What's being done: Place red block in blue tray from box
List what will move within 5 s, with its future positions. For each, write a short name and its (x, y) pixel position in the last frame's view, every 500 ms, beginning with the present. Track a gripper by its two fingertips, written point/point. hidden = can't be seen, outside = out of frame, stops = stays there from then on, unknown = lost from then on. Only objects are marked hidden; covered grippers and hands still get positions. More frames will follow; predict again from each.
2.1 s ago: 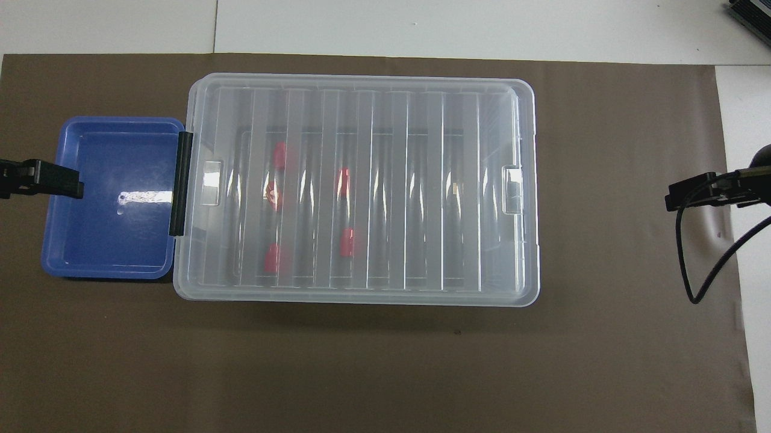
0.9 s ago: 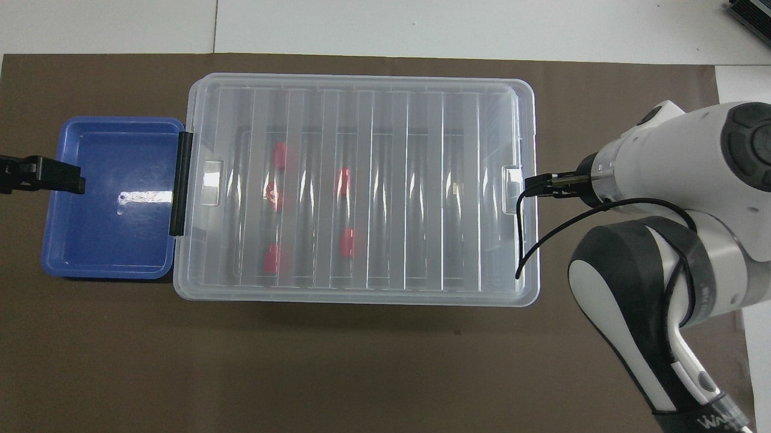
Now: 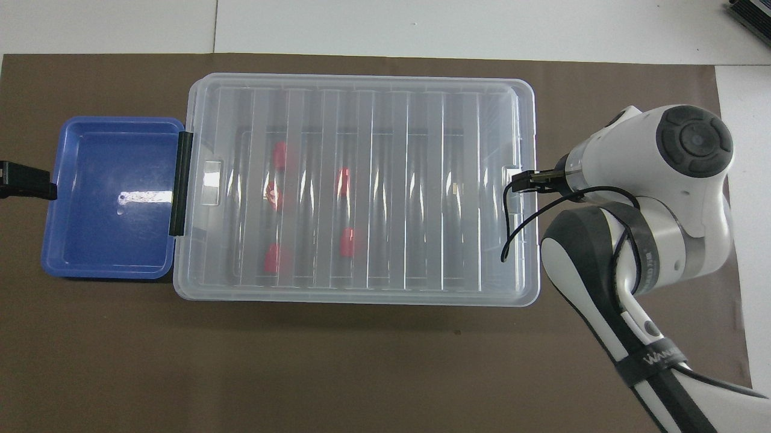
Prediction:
clear plastic box lid: (359, 189) (381, 189) (402, 188) (428, 188) (453, 189) (474, 190) (486, 190) (490, 190) stops
robot's left gripper: (46, 190)/outside (41, 179)/outside (43, 176)/outside (37, 163)/outside (61, 113)/(25, 164) (175, 108)/(138, 149) (233, 121)/(194, 154) (272, 144)/(235, 173) (281, 161)/(246, 187) (282, 177)/(248, 201) (285, 183)/(251, 207)
robot's right gripper: (573, 185)/(524, 186) (594, 179)/(543, 182) (623, 178)/(571, 180) (640, 178)/(586, 181) (668, 181)/(613, 183) (694, 182)/(637, 186) (706, 181)/(648, 186) (715, 180)/(655, 187) (719, 180)/(659, 187) (725, 182)/(663, 189) (725, 192)/(662, 189)

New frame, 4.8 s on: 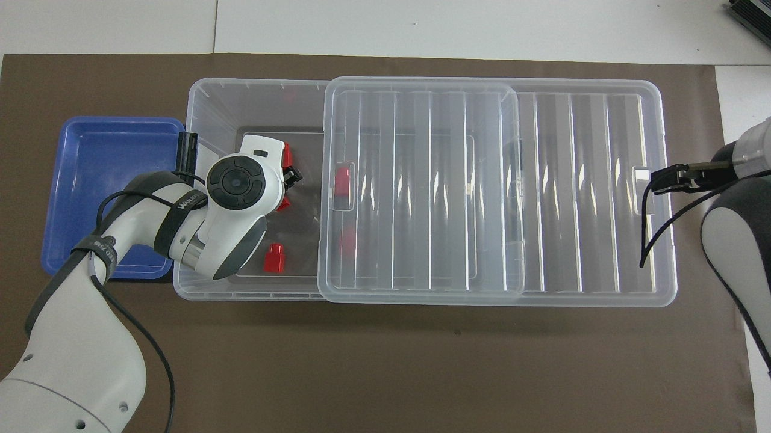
clear plastic box lid: (496, 191) (496, 191) (496, 191) (496, 191) (496, 191) (496, 191) (496, 191) (496, 191) (496, 191) (482, 190) (444, 189)
red block: (276, 195) hidden hidden (231, 177) (209, 171) (157, 168) (65, 183) (47, 192) (56, 194) (89, 194) (108, 193)
robot's left gripper: (285, 182)/(250, 205) (284, 190)/(260, 207) (276, 194)/(264, 203) (255, 175)/(243, 187) (199, 149)/(188, 164) (143, 157)/(125, 168) (59, 179)/(34, 180) (62, 187)/(41, 187) (83, 194)/(64, 194) (102, 195)/(85, 195) (120, 191)/(104, 193)
robot's right gripper: (722, 188)/(660, 188) (733, 203)/(668, 199) (731, 204)/(667, 199) (731, 204)/(667, 199) (731, 205)/(666, 200) (731, 192)/(671, 191) (725, 179)/(707, 180) (705, 173)/(705, 174) (676, 169)/(675, 169) (655, 168)/(654, 168) (613, 166)/(612, 166)

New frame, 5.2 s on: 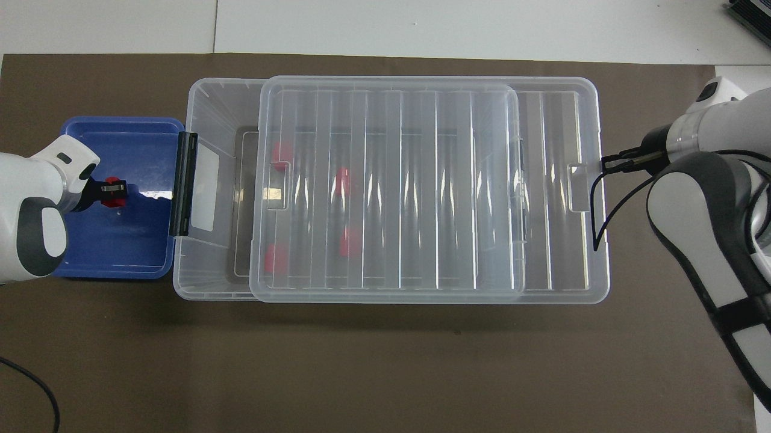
clear plastic box lid: (429, 189) (400, 189) (384, 189) (375, 189) (372, 189) (368, 189) stops
robot's left gripper: (122, 191)/(106, 193) (129, 191)/(114, 194) (135, 190)/(107, 195) (111, 183)/(63, 191) (70, 196)/(9, 205) (103, 207)/(37, 210) (30, 192)/outside (48, 196)/outside (63, 192)/outside (111, 180)/(45, 183) (104, 178)/(38, 182)
robot's right gripper: (596, 166)/(595, 166) (564, 167)/(563, 167) (554, 169)/(553, 169) (549, 169)/(549, 169) (547, 169)/(547, 169) (543, 171)/(542, 171) (541, 171)/(540, 171) (594, 168)/(569, 172) (676, 195)/(616, 193) (724, 213)/(661, 209) (732, 207)/(667, 206)

